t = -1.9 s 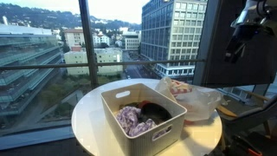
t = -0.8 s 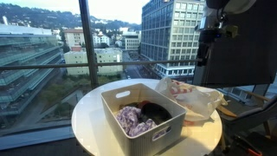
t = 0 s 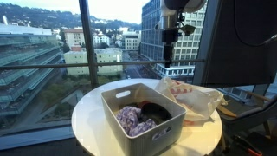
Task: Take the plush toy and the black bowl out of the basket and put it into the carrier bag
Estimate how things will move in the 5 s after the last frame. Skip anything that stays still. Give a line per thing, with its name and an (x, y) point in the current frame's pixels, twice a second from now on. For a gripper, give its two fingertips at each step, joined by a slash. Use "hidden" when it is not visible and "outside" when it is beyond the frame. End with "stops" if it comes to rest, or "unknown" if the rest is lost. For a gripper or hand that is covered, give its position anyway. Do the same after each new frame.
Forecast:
red and green plush toy: (135, 107) (135, 107) (135, 107) (135, 107) (135, 107) (135, 107) (135, 107) (135, 108) (133, 106) (132, 97) (149, 87)
gripper: (170, 64)/(168, 68) (167, 64)/(166, 68) (146, 75)/(142, 78) (137, 90)/(132, 94) (139, 99)/(133, 104) (145, 103)/(139, 109) (147, 100)/(141, 109) (148, 104)/(144, 111) (143, 106)/(142, 109) (140, 95)/(139, 97) (156, 85)/(155, 86)

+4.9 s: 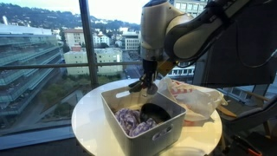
red and green plush toy: (143, 87) (166, 88) (177, 89) (181, 88) (179, 87) (180, 85) (184, 85) (189, 84) (191, 85) (192, 88) (192, 92)
gripper: (150, 86)/(149, 87) (173, 88)/(171, 89) (187, 88)/(185, 88) (188, 93)/(186, 93) (182, 90)/(180, 90) (190, 81)/(188, 81) (195, 81)/(193, 81) (198, 85)/(196, 84) (203, 86)/(201, 85) (204, 92)/(202, 91) (193, 93)/(191, 93)

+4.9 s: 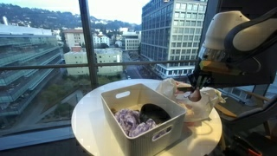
red and green plush toy: (193, 90) (189, 99) (184, 108) (183, 111) stops
gripper: (196, 92)/(194, 92) (187, 101)/(185, 101) (189, 101)/(182, 102) (192, 91)/(178, 95) (172, 80)/(160, 87) (151, 80)/(143, 88) (139, 93)/(131, 100) (142, 97)/(134, 102) (144, 99)/(132, 102) (147, 110)/(133, 112) (152, 112)/(139, 115)

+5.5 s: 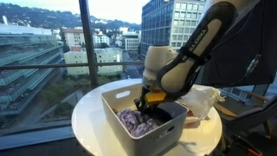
black bowl: (158, 117) (162, 115) (158, 111) (159, 100) (172, 95) (187, 91) (199, 85) (197, 79) (192, 81) (183, 83) (178, 87)
purple patterned cloth: (136, 124) (146, 122) stops
gripper: (148, 114)/(142, 115) (148, 117)/(147, 117) (144, 112)/(143, 112) (143, 100)/(141, 101) (146, 85)/(144, 86) (167, 83)/(166, 83) (182, 79)/(181, 79) (184, 72)/(182, 72) (180, 76)/(179, 76) (172, 77)/(170, 77) (165, 79)/(164, 79)

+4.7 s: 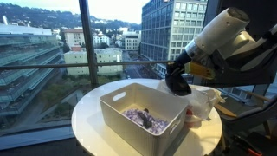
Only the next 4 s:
red and green plush toy: (183, 111) (183, 112) hidden hidden hidden hidden (190, 114) stops
black bowl: (178, 85) (178, 89) (180, 93) (183, 97) (185, 101) (181, 103) (183, 104) stops
white plastic basket: (144, 119) (144, 119) (144, 119) (144, 120) (144, 120) (139, 122) stops
purple patterned cloth: (145, 121) (145, 121) (144, 122) (143, 123) (142, 124) (131, 128) (127, 128) stops
small black oblong item: (145, 120) (145, 120) (144, 121) (143, 121) (142, 122) (131, 124) (127, 126) stops
gripper: (167, 77)/(166, 77) (166, 84)/(165, 84) (169, 94)/(168, 93) (170, 96)/(169, 96) (177, 101)/(176, 101) (177, 104)/(167, 102) (183, 101)/(168, 101) (184, 94)/(169, 96) (190, 95)/(176, 97)

